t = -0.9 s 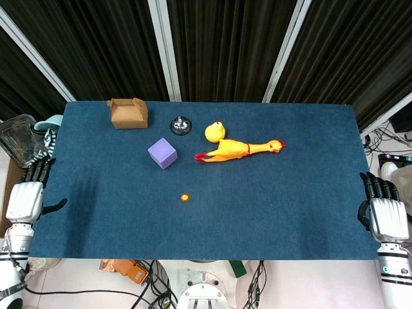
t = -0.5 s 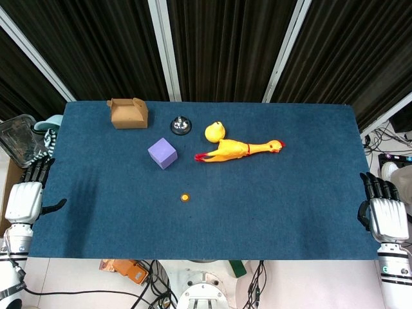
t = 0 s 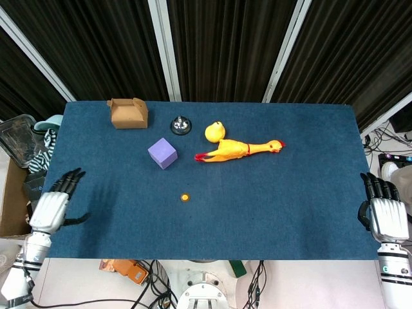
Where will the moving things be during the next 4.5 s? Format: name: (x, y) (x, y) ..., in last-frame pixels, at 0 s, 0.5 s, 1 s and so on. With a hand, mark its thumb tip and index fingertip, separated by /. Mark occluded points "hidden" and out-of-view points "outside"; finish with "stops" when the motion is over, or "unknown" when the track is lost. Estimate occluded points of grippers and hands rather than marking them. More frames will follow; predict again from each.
small orange round cap: (185, 197) (185, 197) (185, 197) (185, 197) (185, 197) (185, 197) (185, 197) (185, 197) (177, 187) (152, 157)
left robot hand: (89, 214)/(84, 173) (144, 225)/(155, 187) (166, 219)/(180, 189) (179, 213)/(191, 190) (185, 207)/(196, 189) (181, 203)/(190, 189) (180, 201)/(185, 191) (181, 201)/(185, 192) (174, 191)/(178, 183) (149, 161)/(154, 152)

